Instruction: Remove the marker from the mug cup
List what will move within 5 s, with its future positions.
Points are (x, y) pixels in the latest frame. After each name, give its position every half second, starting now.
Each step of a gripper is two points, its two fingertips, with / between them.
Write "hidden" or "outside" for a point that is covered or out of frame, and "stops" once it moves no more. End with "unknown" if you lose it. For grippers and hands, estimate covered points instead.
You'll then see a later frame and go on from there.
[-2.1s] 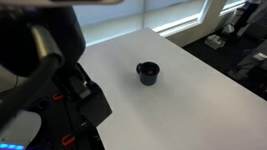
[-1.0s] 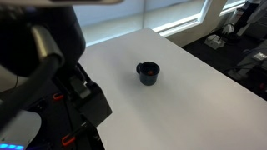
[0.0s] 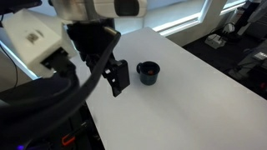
gripper: (117, 93)/(97, 77) (118, 93)/(98, 77) (117, 94)/(98, 78) (128, 84)/(109, 70) (144, 70)/(125, 60) (144, 71)/(126, 61) (147, 76)/(131, 67) (151, 76)/(136, 67) (151, 79)/(136, 70) (158, 79)/(144, 71) (162, 77)/(148, 69)

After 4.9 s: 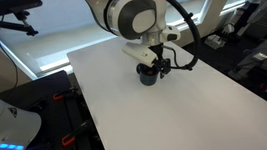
dark teal mug: (148, 74) (148, 74) (148, 74) (148, 74) (149, 75) (149, 75) (149, 75) (149, 75) (149, 75) (151, 76) (158, 77)
orange and white marker: (149, 74) (149, 74) (149, 74) hidden hidden hidden (151, 75) (151, 75) (151, 75) (153, 75) (158, 76)
gripper: (162, 77)/(148, 69) (161, 78)/(147, 70) (159, 78)/(145, 70) (156, 78)/(148, 73) (152, 76)/(152, 76) (155, 77)/(150, 74) (160, 76)/(147, 69) (160, 77)/(146, 69) (162, 77)/(148, 70) (163, 76)/(152, 71) (161, 74)/(157, 72)

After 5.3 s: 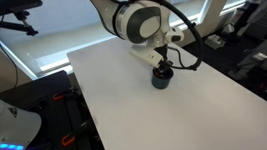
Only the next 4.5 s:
orange and white marker: (161, 76) (163, 75) (168, 72) (169, 64) (161, 56) (151, 54) (144, 64) (142, 77) (140, 86) (133, 93)
gripper: (161, 74)/(158, 72) (161, 74)/(158, 73) (171, 67)/(168, 66) (176, 59)/(173, 57) (172, 49)/(168, 48) (152, 46)/(149, 45) (146, 59)/(143, 57) (145, 75)/(142, 74) (147, 80)/(143, 78) (149, 81)/(142, 77)

